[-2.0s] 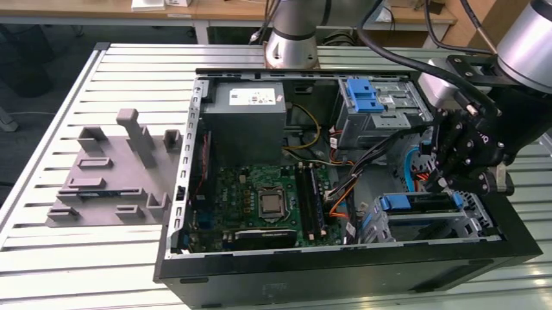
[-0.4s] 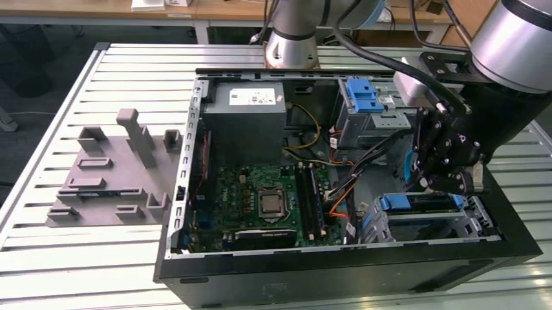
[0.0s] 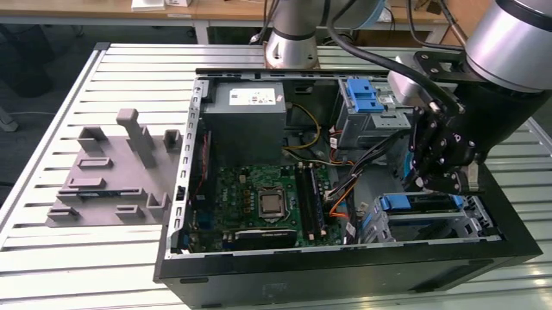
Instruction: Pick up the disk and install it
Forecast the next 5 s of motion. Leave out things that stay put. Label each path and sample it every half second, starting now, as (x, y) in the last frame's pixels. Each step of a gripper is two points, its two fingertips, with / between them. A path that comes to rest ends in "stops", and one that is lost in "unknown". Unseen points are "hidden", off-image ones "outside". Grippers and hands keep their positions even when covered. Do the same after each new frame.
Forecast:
gripper: (411, 186)/(411, 187) (411, 185)/(411, 185) (412, 182)/(412, 183) (412, 182)/(412, 183) (411, 182)/(411, 182) (411, 182)/(411, 182) (411, 182)/(411, 182) (412, 179)/(412, 179) (413, 173)/(414, 174) (415, 167)/(415, 168) (417, 159)/(417, 159)

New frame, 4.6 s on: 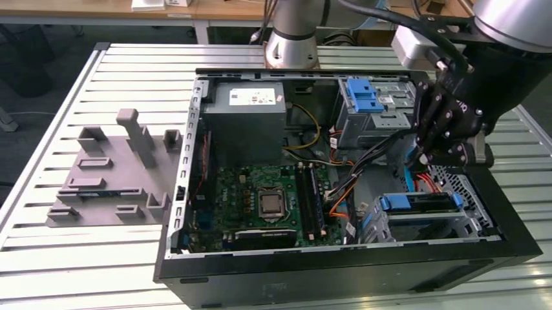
gripper: (415, 166)/(415, 166) (417, 157)/(417, 157) (416, 149)/(416, 150) (416, 144)/(416, 145) (419, 143)/(419, 144) (425, 143)/(425, 143) (427, 140)/(427, 140) stops

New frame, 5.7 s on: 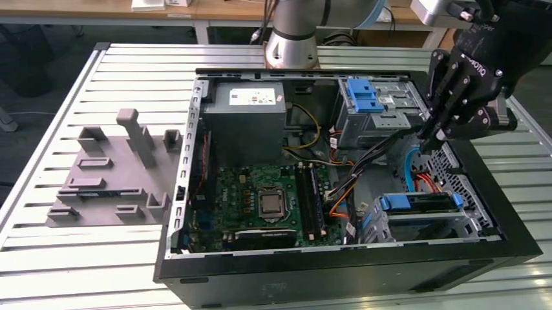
gripper: (427, 139)/(430, 144) (426, 139)/(431, 148) (426, 140)/(430, 149) (424, 136)/(430, 149) (422, 136)/(428, 148) (423, 140)/(429, 152) (425, 146)/(432, 157) (426, 153)/(430, 159) (425, 159)/(426, 160) (425, 161)/(426, 162) (425, 162)/(428, 167)

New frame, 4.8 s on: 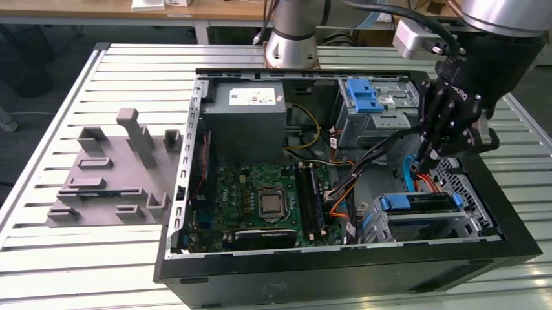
gripper: (425, 162)/(427, 165) (426, 164)/(429, 170) (427, 169)/(430, 175) (427, 173)/(430, 178) (428, 179)/(431, 184) (428, 180)/(431, 185) (428, 182)/(432, 188) (430, 189)/(432, 192) (428, 188)/(430, 192) stops

